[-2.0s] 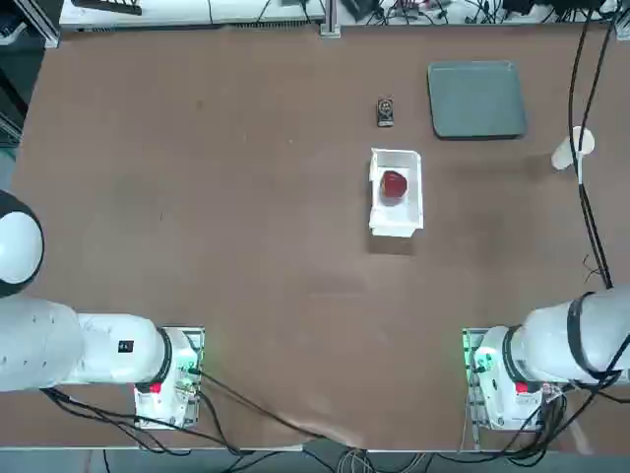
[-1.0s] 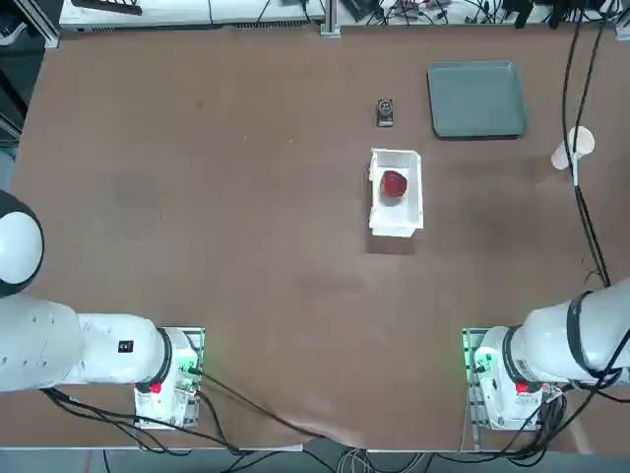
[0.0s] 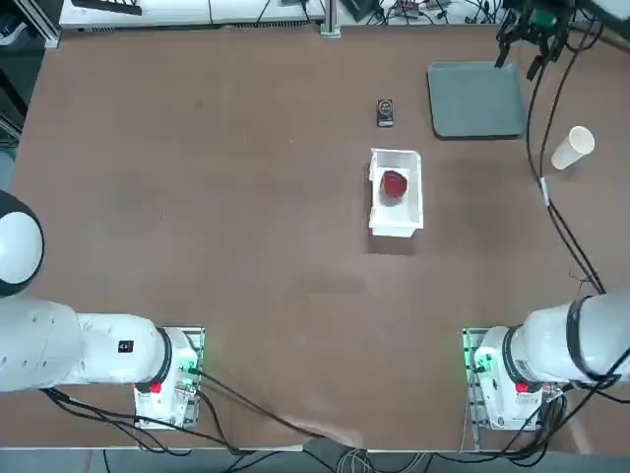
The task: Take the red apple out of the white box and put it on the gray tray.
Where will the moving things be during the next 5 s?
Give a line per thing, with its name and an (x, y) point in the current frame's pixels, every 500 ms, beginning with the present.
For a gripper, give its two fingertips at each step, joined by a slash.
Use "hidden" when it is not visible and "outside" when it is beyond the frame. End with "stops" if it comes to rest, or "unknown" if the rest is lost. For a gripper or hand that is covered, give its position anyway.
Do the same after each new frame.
right gripper: (498, 67)/(530, 79) (486, 84)/(513, 103) (466, 90)/(487, 116) (454, 93)/(468, 124) (449, 93)/(459, 124) (447, 95)/(455, 127) (444, 102)/(449, 135) (441, 108)/(443, 142) (430, 121)/(432, 156) (415, 136)/(419, 169) (407, 143)/(412, 176)

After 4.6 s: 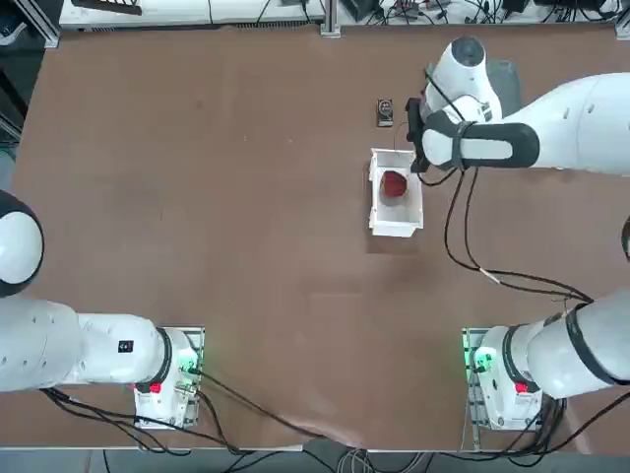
right gripper: (411, 139)/(415, 172) (405, 145)/(411, 177) (400, 150)/(407, 181) (395, 155)/(403, 186) (394, 161)/(401, 191) (392, 166)/(399, 195) (390, 169)/(397, 200) stops

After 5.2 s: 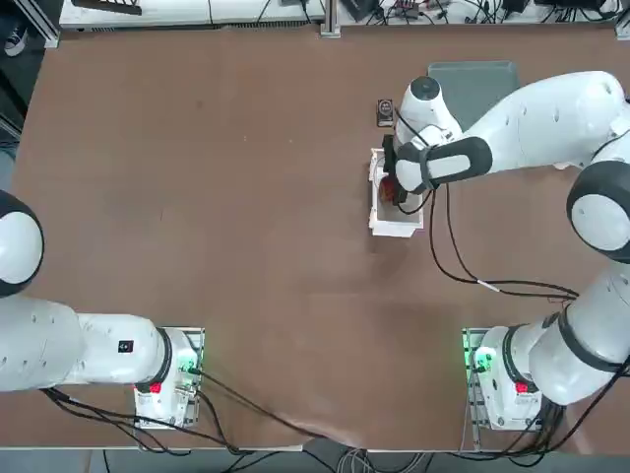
red apple: (392, 188) (392, 188) (392, 187) (390, 186) (385, 176) (386, 161) (395, 145) (406, 127) (420, 108) (447, 98) (472, 92)
right gripper: (388, 172)/(396, 204) (389, 174)/(395, 203) (389, 176)/(395, 202) (386, 174)/(392, 201) (381, 164)/(388, 190) (383, 150)/(392, 176) (392, 134)/(401, 161) (403, 116)/(413, 144) (417, 97)/(429, 123) (442, 87)/(459, 107) (465, 82)/(485, 98)

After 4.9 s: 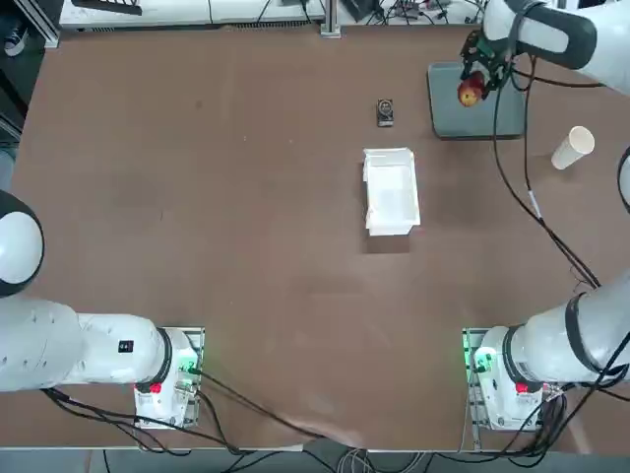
red apple: (471, 92) (475, 94) (480, 97) (485, 99) stops
right gripper: (464, 81)/(484, 98) (467, 85)/(488, 99) (471, 89)/(492, 100) (476, 91)/(497, 100) (480, 91)/(502, 100) (479, 89)/(503, 100) (482, 78)/(505, 89) (495, 52)/(520, 60) (517, 26)/(547, 32) (538, 20)/(573, 25) (541, 24)/(577, 28)

